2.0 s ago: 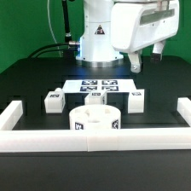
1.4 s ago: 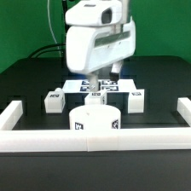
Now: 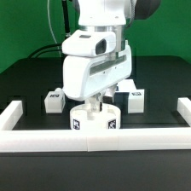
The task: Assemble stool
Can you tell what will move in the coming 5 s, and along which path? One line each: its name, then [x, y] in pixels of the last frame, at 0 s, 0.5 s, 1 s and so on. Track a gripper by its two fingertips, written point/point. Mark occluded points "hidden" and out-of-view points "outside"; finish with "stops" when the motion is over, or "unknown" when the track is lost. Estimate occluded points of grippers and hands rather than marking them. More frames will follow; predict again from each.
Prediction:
round white stool seat: [95, 119] [95, 119] [120, 120] [146, 121] [167, 122] stops
gripper: [96, 111]/[106, 105] [98, 110]/[105, 105] [129, 111]/[136, 107] [170, 114]/[175, 110] [170, 115]/[175, 109] [169, 117]/[177, 108] [168, 116]/[176, 107] [146, 95]/[159, 88] [139, 98]/[162, 92] [134, 98]/[165, 95] [120, 99]/[149, 95]

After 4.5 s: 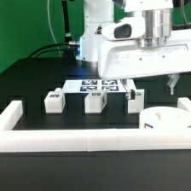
white stool leg: [136, 101] [136, 101] [136, 101] [136, 101] [136, 101] [136, 101] [137, 101] [140, 96] [149, 75] [158, 65] [168, 54]
gripper: [134, 98]/[165, 95] [120, 99]/[149, 95] [123, 95]/[153, 93] [120, 97]/[150, 97] [122, 99]/[151, 100] [125, 101]/[154, 103] [131, 101]/[146, 102] [132, 101]/[146, 102] [140, 78]/[156, 78] [152, 59]/[170, 58] [157, 53]/[175, 52]

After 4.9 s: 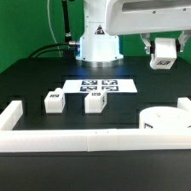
white stool leg: [164, 54] [184, 53] [189, 57] [188, 75] [182, 79] [167, 88] [181, 92] [181, 98] [180, 101] [178, 101] [176, 101]
gripper: [156, 53]/[174, 52] [176, 47]/outside [182, 50]/outside [188, 68]/outside [159, 76]/[178, 72] [160, 83]/[179, 77] [169, 87]/[188, 82] [170, 92]/[189, 86] [170, 96]/[189, 91] [169, 95]/[188, 91] [160, 98]/outside

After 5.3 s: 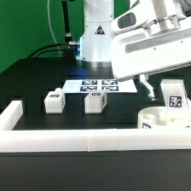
white stool leg: [175, 101] [175, 101] [177, 100] [179, 99] [179, 99] [179, 99] [179, 99] [179, 99] [183, 98] [185, 98] [185, 98]
gripper: [159, 98]/outside [160, 98]/outside [178, 81]/outside [175, 78]/outside [166, 73]/outside [165, 83]/outside [174, 88]/outside [172, 96]/outside [178, 93]/outside [176, 93]/outside [178, 91]/outside

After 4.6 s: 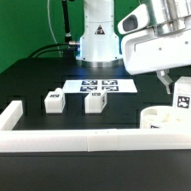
white stool leg: [185, 98] [185, 99] [187, 102] [187, 102] [187, 102] [187, 102] [187, 102] [187, 102] [187, 102] [188, 103] [186, 103]
gripper: [177, 92]/outside [178, 91]/outside [188, 90]/outside [182, 84]/outside [177, 84]/outside [177, 80]/outside [175, 85]/outside [185, 96]/outside [187, 100]/outside [185, 98]/outside [176, 98]/outside

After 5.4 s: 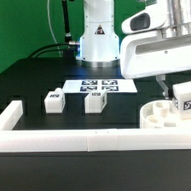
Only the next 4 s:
white stool leg: [185, 103] [178, 103] [181, 103] [179, 102] stops
gripper: [173, 97]/outside [176, 96]/outside [186, 96]/outside [189, 96]/[189, 100] outside/[188, 102] [189, 77]/outside [182, 79]/outside [171, 76]/outside [164, 82]/outside

